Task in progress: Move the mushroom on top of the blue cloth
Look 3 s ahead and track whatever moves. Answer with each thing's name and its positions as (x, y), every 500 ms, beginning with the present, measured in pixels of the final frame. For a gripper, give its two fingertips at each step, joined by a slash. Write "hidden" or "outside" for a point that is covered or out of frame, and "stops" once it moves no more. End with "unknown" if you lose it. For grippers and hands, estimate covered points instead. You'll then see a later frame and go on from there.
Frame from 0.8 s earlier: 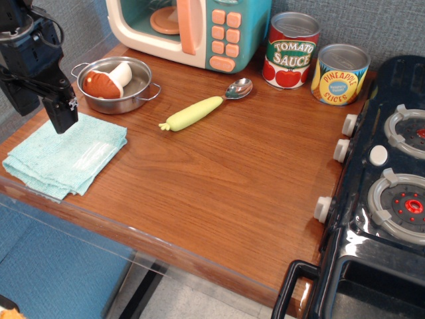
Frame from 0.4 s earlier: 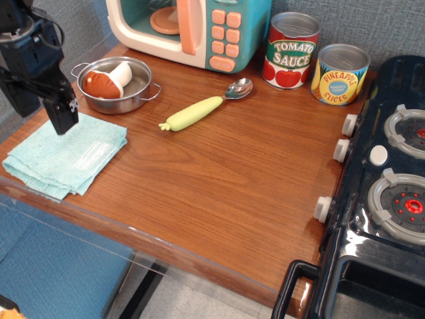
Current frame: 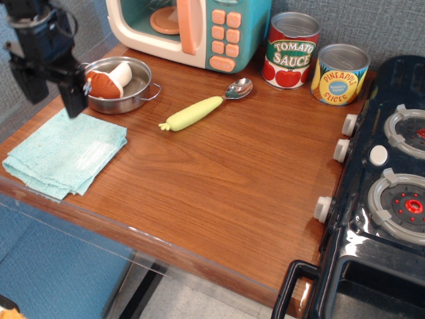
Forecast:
toy mushroom with brown cap: (107, 81) (107, 81) (113, 80) (115, 76) (101, 62) (78, 63) (54, 105)
black robot gripper: (37, 100)/(75, 115) (68, 85)/(105, 98) (80, 84)/(115, 96) (85, 85)/(110, 94) (69, 72)/(89, 80) (42, 74)/(61, 81) (12, 115)/(31, 124)

